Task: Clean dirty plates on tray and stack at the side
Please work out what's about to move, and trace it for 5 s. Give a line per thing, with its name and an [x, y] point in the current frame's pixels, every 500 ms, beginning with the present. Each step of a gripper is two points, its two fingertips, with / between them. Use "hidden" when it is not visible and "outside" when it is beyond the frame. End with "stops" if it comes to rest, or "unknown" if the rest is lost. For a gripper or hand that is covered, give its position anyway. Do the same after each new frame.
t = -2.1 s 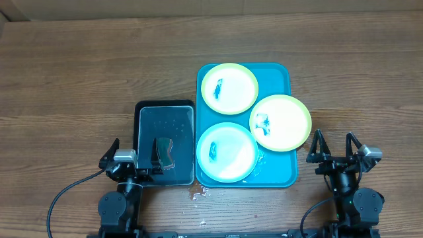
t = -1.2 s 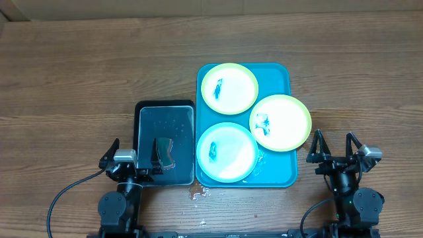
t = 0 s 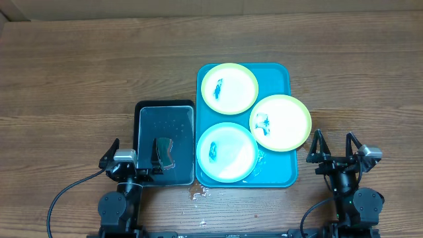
green sponge: [165, 153] [165, 153] [165, 153] [165, 153] [165, 153] [165, 153] [165, 154] [165, 154] [165, 155] [166, 156] [171, 147]
robot's left gripper: [119, 140]/[154, 140] [114, 140]/[151, 140] [136, 131]/[172, 145] [133, 117]/[170, 128] [146, 131]/[178, 132] [147, 136]/[178, 136] [141, 139]/[169, 136] [154, 151]/[167, 148] [165, 156]/[165, 156] [162, 157]/[169, 156] [165, 148]/[165, 148]
robot's right gripper: [317, 131]/[348, 134] [317, 131]/[348, 134] [308, 134]/[335, 128] [310, 118]/[343, 119] [266, 131]/[293, 132] [254, 151]/[266, 152] [259, 152]/[260, 152] stops

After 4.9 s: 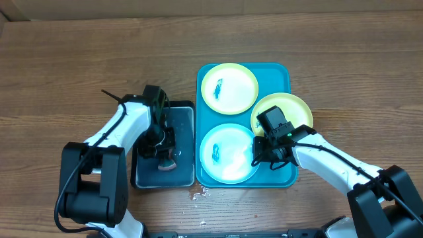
light blue plate: [230, 153] [231, 153] [231, 154] [232, 154] [232, 152] [234, 150] [238, 148] [239, 146] stops
yellow plate: [282, 121] [282, 121] [282, 121] [282, 121] [283, 120] [286, 118] [289, 114] [289, 113] [291, 110] stops
green sponge: [166, 157] [186, 122] [227, 138] [222, 141] [225, 145] [230, 149] [235, 154] [221, 153] [226, 144] [247, 149] [228, 149]
robot's left gripper: [165, 157]/[165, 157] [191, 120]/[191, 120] [227, 137]/[227, 137] [209, 144]/[210, 144] [235, 147]/[235, 147] [226, 140]/[226, 140] [241, 150]/[241, 150] [212, 154]/[212, 154] [230, 137]/[230, 137] [258, 151]/[259, 151] [217, 146]/[218, 146]
robot's right gripper: [259, 153]/[262, 153] [259, 152]/[262, 153] [259, 153]/[262, 153] [259, 153]/[261, 154] [261, 153]/[261, 153] [267, 157]/[267, 157] [268, 155]/[268, 155] stops

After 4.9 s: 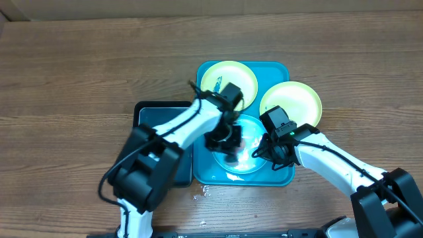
light blue plate: [241, 144] [240, 144] [240, 144] [240, 144] [240, 144] [242, 150] [192, 123] [176, 125] [171, 123] stops
green sponge: [233, 152] [210, 138] [208, 135] [199, 142] [167, 139] [164, 152] [164, 151] hidden [164, 151] stops
robot's left gripper: [229, 152]/[229, 152] [207, 135]/[207, 135] [210, 143]/[211, 143] [204, 150]/[204, 150] [164, 139]/[165, 138] [138, 152]/[170, 146] [112, 117]/[150, 105] [103, 129]/[144, 116] [81, 132]/[118, 109] [81, 135]/[117, 110] [84, 132]/[120, 108]
robot's right gripper: [270, 154]/[270, 154] [269, 154]/[269, 154] [269, 154]/[269, 154] [269, 154]/[270, 154] [269, 154]/[269, 154] [272, 157]/[272, 157] [226, 114]/[227, 114] [208, 118]/[208, 118] [204, 122]/[204, 122] stops

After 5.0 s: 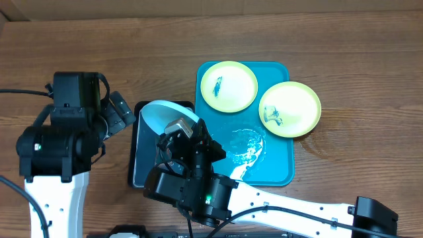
light blue plate: [172, 122] [176, 121] [179, 121] [221, 77] [267, 101] [312, 126] [330, 136] stops
yellow plate: [290, 109] [290, 109] [290, 109] [290, 109] [290, 109] [289, 110] [289, 110] [288, 110] [288, 110] [272, 123] [257, 136]
robot's left gripper: [84, 132]/[120, 108] [89, 129]/[124, 107] [88, 135]/[125, 113] [89, 133]/[126, 108] [91, 133]/[128, 108] [91, 133]/[128, 108] [91, 135]/[128, 110] [91, 135]/[128, 111] [91, 135]/[128, 111] [92, 133]/[130, 111] [125, 125]/[163, 118]
robot's right gripper: [205, 122]/[205, 122] [205, 122]/[205, 122] [207, 125]/[207, 125] [257, 89]/[257, 89] [392, 139]/[392, 139] [351, 163]/[352, 165] [328, 125]/[346, 138] [314, 115]/[324, 120] [313, 121]/[314, 122] [310, 129]/[311, 129] [276, 153]/[277, 153]

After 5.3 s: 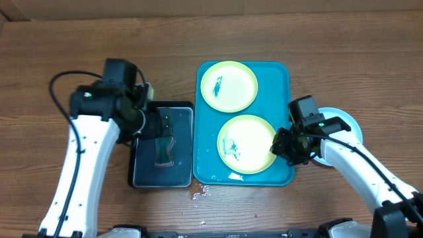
yellow plate: [248, 144] [248, 144] [248, 144] [248, 144] [247, 144] [243, 143] [240, 141] stops
green sponge: [164, 151] [164, 152] [164, 153] [163, 144] [162, 135] [193, 131] [233, 132] [222, 137] stops
robot's left gripper: [139, 134]/[171, 128] [156, 150]/[171, 148] [163, 153]/[163, 153] [160, 141]/[160, 141] [158, 146]/[158, 146] [187, 117]/[187, 117] [240, 135]/[241, 135] [215, 135]/[215, 135] [209, 132]/[215, 133] [218, 129]/[227, 130] [219, 137]/[220, 137]
robot's right gripper: [272, 151]/[280, 155] [274, 139]/[283, 142] [291, 137]/[303, 142] [296, 136]/[306, 139] [277, 140]/[284, 142] [269, 145]/[269, 145] stops

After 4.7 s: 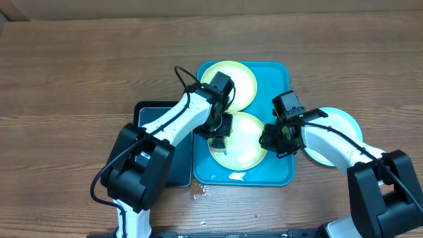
green sponge: [219, 139] [221, 139] [234, 149] [222, 147] [222, 134] [243, 141] [242, 151] [218, 139] [180, 134] [162, 155] [161, 155]
robot's left gripper: [218, 136]/[222, 136] [224, 134]/[224, 134] [241, 147]/[241, 147] [217, 150]/[217, 150] [217, 131]/[218, 131] [253, 134]/[253, 134] [243, 151]/[244, 151] [210, 136]/[210, 136] [184, 129]/[184, 129] [155, 148]/[159, 147] [140, 140]/[157, 134]

